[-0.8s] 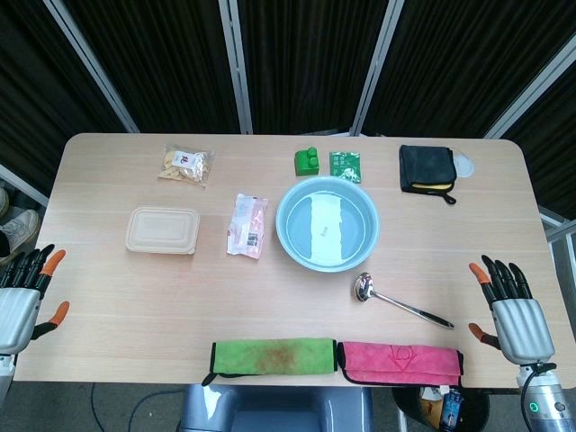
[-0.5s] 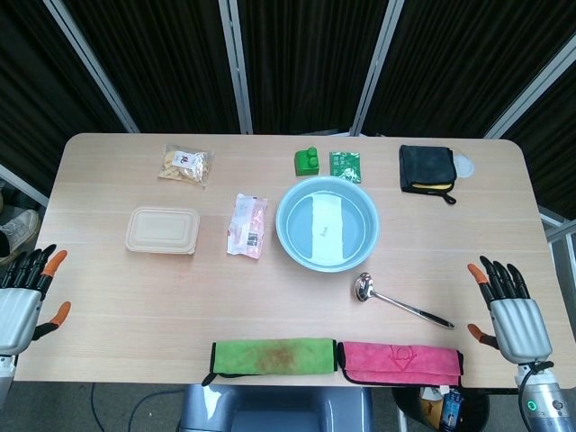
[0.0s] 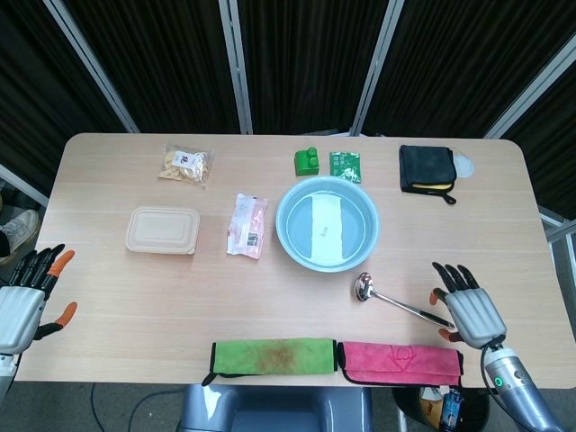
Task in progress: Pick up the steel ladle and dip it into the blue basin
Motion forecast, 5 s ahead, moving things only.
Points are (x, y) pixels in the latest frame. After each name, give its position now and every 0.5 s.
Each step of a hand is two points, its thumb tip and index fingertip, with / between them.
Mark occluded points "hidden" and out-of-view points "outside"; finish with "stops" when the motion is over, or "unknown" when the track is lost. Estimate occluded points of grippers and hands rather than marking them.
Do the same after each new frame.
left robot hand: (75, 304)/(73, 252) (78, 307)/(77, 254) (81, 307)/(80, 255) (83, 308)/(84, 256) (83, 309)/(84, 257) (82, 308)/(82, 256) (81, 308)/(81, 256) (80, 308)/(80, 255) (78, 307)/(77, 254) (77, 307)/(76, 254) (74, 307)/(73, 254)
right robot hand: (440, 331)/(432, 302) (429, 322)/(425, 304) (426, 319)/(421, 301) (426, 319)/(421, 300) (422, 319)/(416, 299) (415, 318)/(410, 299) (411, 318)/(407, 300) (410, 318)/(406, 301) (414, 317)/(413, 305) stops

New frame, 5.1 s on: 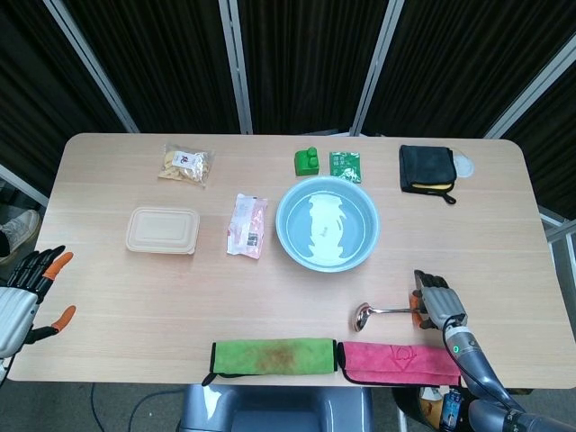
steel ladle with black handle: (403, 313) (406, 312) (415, 313) (424, 312) (430, 311) (433, 301) (415, 274) (378, 251) (366, 238) (356, 239) (354, 244)
left robot hand: (74, 307)/(72, 254) (73, 309)/(71, 255) (75, 310)/(73, 257) (77, 312)/(76, 258) (78, 313)/(77, 259) (78, 313)/(78, 260) (77, 309)/(76, 256) (70, 300)/(67, 246) (61, 291)/(54, 238) (59, 287)/(50, 235) (59, 288)/(49, 236)
right robot hand: (414, 314)/(413, 308) (425, 312)/(424, 305) (437, 315)/(436, 308) (449, 316)/(448, 309) (456, 315)/(454, 308) (460, 307)/(458, 300) (444, 277)/(442, 269) (403, 254)/(401, 247) (384, 242)/(382, 234) (374, 240)/(372, 233) (373, 246)/(370, 239)

